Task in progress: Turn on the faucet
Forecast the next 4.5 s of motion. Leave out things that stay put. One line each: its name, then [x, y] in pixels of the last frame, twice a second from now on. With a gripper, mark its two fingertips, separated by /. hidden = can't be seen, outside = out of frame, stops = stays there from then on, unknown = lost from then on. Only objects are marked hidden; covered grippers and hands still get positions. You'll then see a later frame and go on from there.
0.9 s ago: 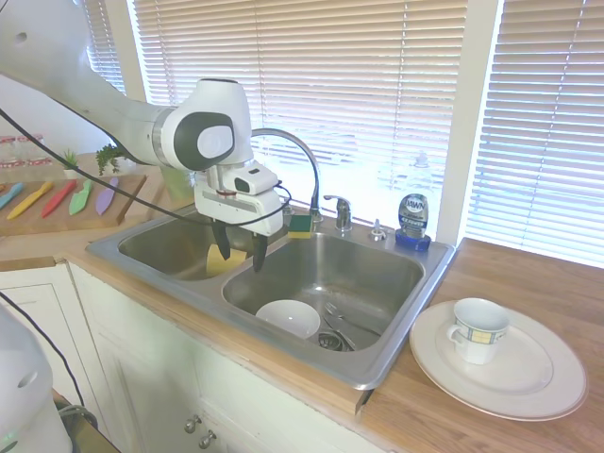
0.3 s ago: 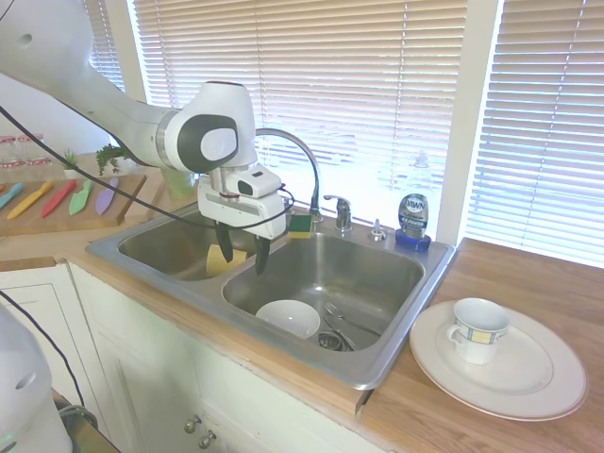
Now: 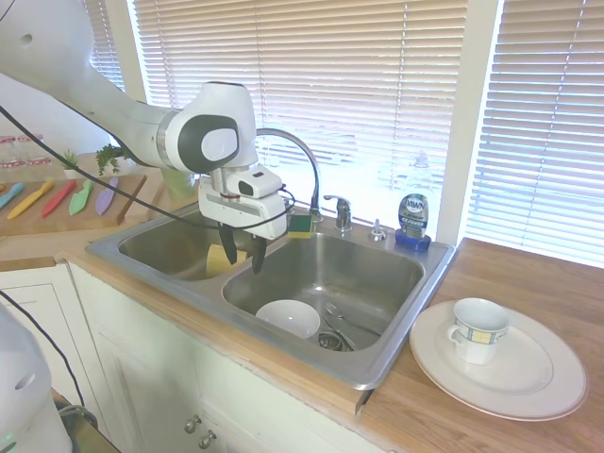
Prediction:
gripper: [260, 274]/[236, 263] [263, 273]/[243, 264] [292, 244]/[291, 243] [319, 218]/[319, 218] [329, 209]/[329, 209] [340, 185]/[340, 185] [341, 183]/[341, 183] [325, 217]/[325, 217] [285, 235]/[285, 235] [255, 251]/[255, 251]

